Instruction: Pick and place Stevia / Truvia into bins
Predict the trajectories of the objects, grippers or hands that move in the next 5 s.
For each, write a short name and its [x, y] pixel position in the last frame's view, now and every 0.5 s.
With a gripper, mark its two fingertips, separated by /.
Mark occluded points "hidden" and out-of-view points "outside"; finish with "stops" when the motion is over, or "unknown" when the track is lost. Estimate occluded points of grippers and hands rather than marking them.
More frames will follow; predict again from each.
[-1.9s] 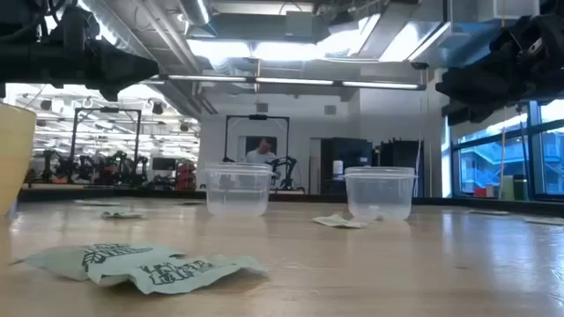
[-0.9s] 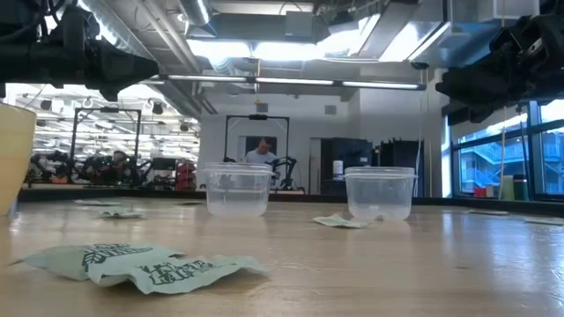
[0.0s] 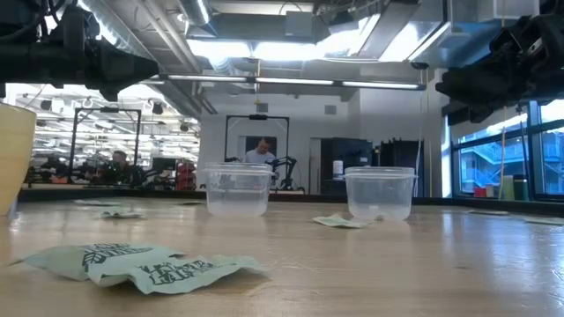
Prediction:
robot's right gripper: [441, 79]/[435, 88] [441, 79]/[435, 88] [441, 79]/[435, 88] [441, 79]/[435, 88] [441, 72]/[435, 80] [442, 56]/[436, 65] [442, 55]/[436, 63] [431, 85]/[427, 89] [415, 130]/[412, 129] [406, 185]/[400, 183] [394, 201]/[388, 199]

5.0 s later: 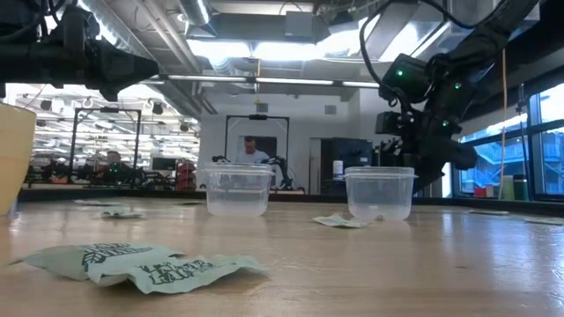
pale sweetener packet: hidden hidden hidden [372, 132] [375, 148] [378, 176] [381, 212] stops
robot's right gripper: [394, 201]/[388, 199] [391, 219]/[387, 217] [390, 210]/[389, 210] [376, 139]/[376, 139] [383, 138]/[382, 138] [385, 177]/[385, 177] [383, 169]/[375, 167] [344, 113]/[334, 114] [333, 165]/[322, 163] [334, 220]/[322, 215] [333, 220]/[330, 219]

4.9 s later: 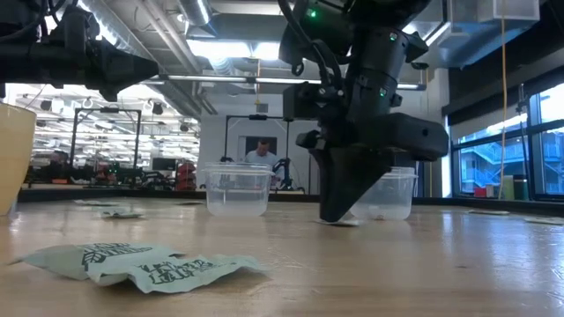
green stevia packet: [339, 221] [339, 221] [338, 221] [338, 221] [339, 220] [337, 209] [344, 156] [364, 139] [379, 184] [380, 197] [380, 197]
robot's left gripper: [159, 72]/[158, 68] [159, 72]/[158, 68] [159, 72]/[158, 68] [159, 72]/[158, 68] [159, 72]/[158, 68] [159, 72]/[158, 69] [159, 72]/[158, 68] [159, 72]/[158, 68] [159, 71]/[158, 68] [159, 71]/[158, 68] [157, 58]/[154, 51]
robot's right gripper: [333, 221]/[328, 218] [333, 221]/[329, 219] [334, 222]/[325, 217] [337, 222]/[330, 220] [330, 220]/[328, 219] [328, 218]/[328, 218] [339, 137]/[338, 137] [357, 143]/[356, 143] [375, 171]/[374, 171] [366, 157]/[363, 156] [366, 80]/[363, 84]

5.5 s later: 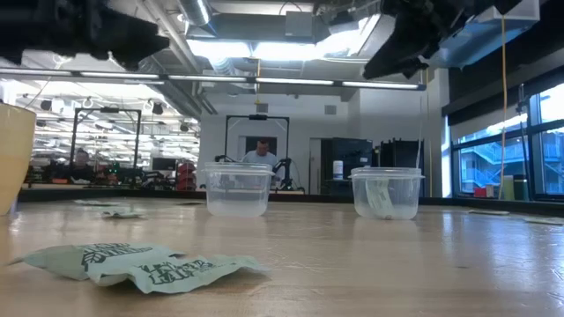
green stevia packet: [123, 214] [123, 214] [123, 214] [123, 214] [121, 214] [118, 214] [161, 156] [231, 135] [240, 171] [236, 198] [234, 208]
robot's left gripper: [172, 44]/[161, 33] [191, 111]/[173, 115] [170, 150]/[147, 151] [142, 200]/[117, 206] [124, 222]/[105, 227] [121, 217]/[114, 219] [166, 156]/[165, 156] [250, 126]/[250, 126] [250, 167]/[250, 167] [256, 165]/[254, 168] [268, 137]/[265, 140]
robot's right gripper: [365, 70]/[364, 76] [361, 71]/[360, 76] [361, 71]/[360, 76] [361, 72]/[360, 76] [361, 72]/[360, 76] [361, 73]/[360, 77] [361, 73]/[360, 77] [362, 73]/[360, 77] [369, 82]/[367, 86] [406, 103]/[406, 108] [460, 132]/[463, 135]

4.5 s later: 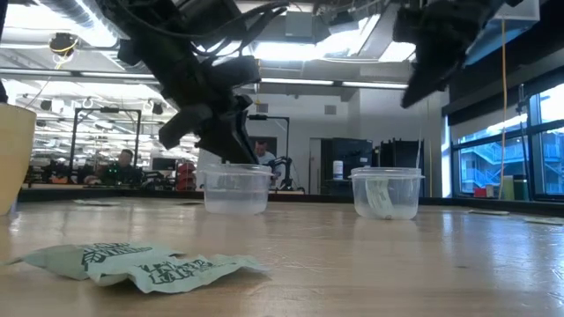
green stevia packet: [545, 221] [545, 221] [545, 221] [545, 221] [544, 220] [540, 215] [507, 195] [409, 156] [383, 161] [384, 179] [385, 192]
robot's left gripper: [256, 165]/[254, 168] [268, 137]/[265, 140] [261, 59]/[259, 56] [257, 66]/[256, 63] [257, 66]/[256, 63] [256, 68]/[254, 66] [252, 71]/[252, 69] [234, 87]/[234, 86] [232, 89]/[231, 88] [232, 90]/[231, 88] [228, 80]/[228, 79]
robot's right gripper: [406, 103]/[406, 108] [460, 132]/[463, 135] [498, 176]/[502, 179] [525, 190]/[527, 192] [542, 221]/[544, 218] [544, 225]/[544, 224] [492, 187]/[492, 187] [374, 124]/[374, 124] [388, 172]/[388, 172] [389, 173]/[388, 173] [391, 165]/[390, 164]

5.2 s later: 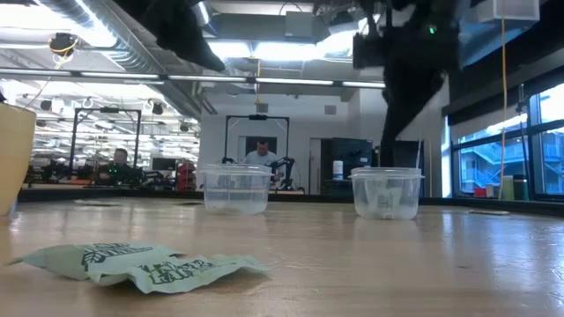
green stevia packet: hidden hidden hidden hidden hidden hidden hidden [389, 126] [389, 168] [389, 187] [389, 202]
robot's left gripper: [222, 70]/[221, 68] [213, 72]/[209, 71] [196, 66]/[192, 64] [190, 62]/[186, 59] [190, 63]/[186, 59] [189, 64]/[185, 60] [189, 64]/[185, 60] [189, 65]/[185, 61] [187, 71]/[183, 68] stops
robot's right gripper: [387, 142]/[386, 143] [516, 110]/[514, 118] outside outside outside outside outside [390, 119]/[390, 119] [381, 167]/[381, 167] [379, 171]/[382, 171] [442, 121]/[444, 124]

